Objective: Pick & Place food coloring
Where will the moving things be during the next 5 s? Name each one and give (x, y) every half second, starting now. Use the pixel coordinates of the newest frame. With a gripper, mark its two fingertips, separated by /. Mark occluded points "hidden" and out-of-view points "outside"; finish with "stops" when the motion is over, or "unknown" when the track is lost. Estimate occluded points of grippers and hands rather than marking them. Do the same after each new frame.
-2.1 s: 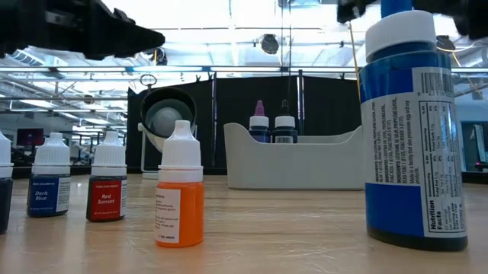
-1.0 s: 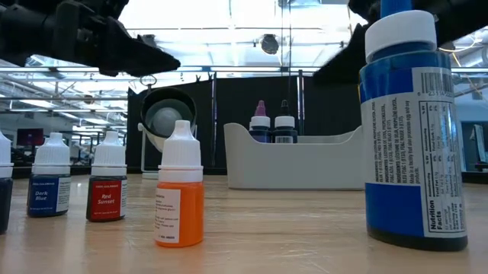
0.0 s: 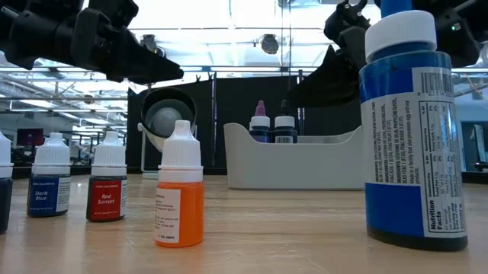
black-tipped food coloring bottle: (284, 145) (284, 145) (284, 145) (284, 144) (283, 140) (282, 136) (276, 127) (269, 123) (265, 132) (263, 140) (263, 142)
robot's left gripper: (184, 71)/(179, 66) (183, 73)/(178, 69) (183, 75)/(179, 71) (183, 75)/(179, 72) (183, 76)/(179, 72) (183, 75)/(179, 72) (181, 79)/(174, 72) (181, 80)/(174, 74) (181, 80)/(174, 74) (180, 83)/(173, 78) (180, 83)/(173, 78)
robot's right gripper: (281, 99)/(287, 106) (280, 105)/(286, 111) (271, 121)/(278, 124) (270, 121)/(274, 123) (271, 122)/(275, 125) (272, 124)/(275, 127) (268, 109)/(270, 114) (257, 97)/(260, 101) (255, 119)/(257, 122) (247, 115)/(251, 118) (245, 111)/(251, 118)

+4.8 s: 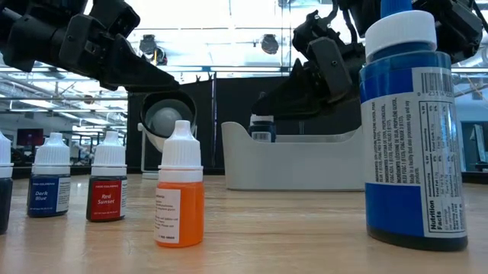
robot's right gripper: (246, 114)/(251, 119) (234, 100)/(243, 109) (225, 15)/(229, 30) outside outside/(363, 1) (370, 39)/(369, 39) (349, 52)/(349, 52) (401, 10)/(397, 12) outside outside outside/(353, 0)

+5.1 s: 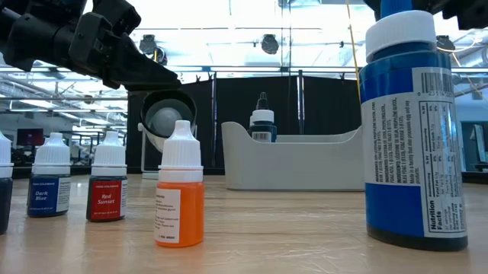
large blue food coloring bottle: (410, 131) (410, 131) (410, 131) (410, 131) (410, 131) (409, 130) (409, 130) (414, 131) (407, 130) (372, 111) (357, 40)
robot's right gripper: outside outside/(345, 12) (399, 10)/(322, 64) (417, 14)/(331, 68) (395, 27)/(334, 66) (387, 29)/(332, 65) (414, 9)/(344, 56) (392, 10)/(335, 50) (381, 31)/(342, 56) (339, 26)/(313, 49) outside

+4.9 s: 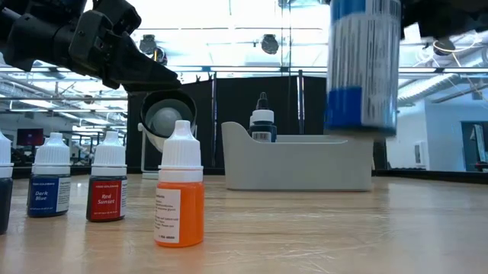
large blue food coloring bottle: (364, 42) (329, 34) (294, 27) (294, 64) (302, 87) (292, 106) (287, 118) (285, 125) (276, 145) stops
robot's right gripper: outside outside outside/(275, 3) (281, 40)/(280, 45) (293, 64)/(293, 69) (280, 84)/(281, 89) (276, 101)/(277, 105) (275, 107)/(277, 111) (262, 129)/(265, 132) (264, 137)/(268, 139) (264, 133)/(268, 136)

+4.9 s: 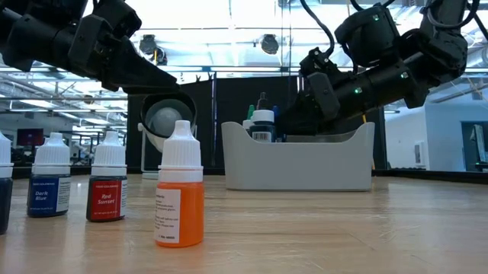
robot's left gripper: (180, 85)/(176, 80) (179, 90)/(174, 85) (179, 90)/(174, 85) (179, 90)/(174, 85) (180, 86)/(175, 82) (184, 72)/(178, 69) (164, 52)/(144, 44) (179, 13)/outside (152, 59)/(135, 45) (137, 49)/(112, 31) (84, 45)/(47, 13)
robot's right gripper: (263, 132)/(268, 135) (264, 135)/(269, 138) (273, 103)/(277, 108) (325, 35)/(318, 43) (338, 49)/(338, 49) (338, 32)/(337, 33) (350, 61)/(349, 62) (352, 47)/(351, 48) (352, 49)/(350, 50) (348, 45)/(346, 46) (349, 53)/(347, 54)

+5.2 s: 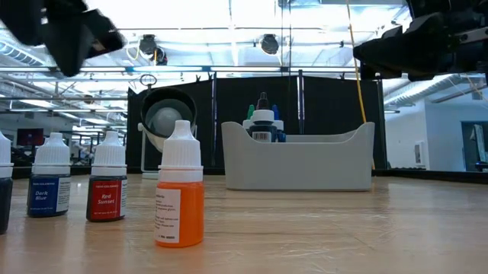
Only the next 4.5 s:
small dark bottle with white cap: hidden hidden hidden hidden hidden hidden hidden hidden (43, 174) (63, 91)
robot's left gripper: (68, 76)/(24, 46) (67, 113)/(6, 96) (74, 134)/(18, 126) (81, 132)/(26, 126) (87, 131)/(32, 124) (84, 150)/(30, 149) (78, 159)/(23, 160) (66, 170)/(19, 172) (57, 170)/(33, 171) (74, 99)/(57, 94)

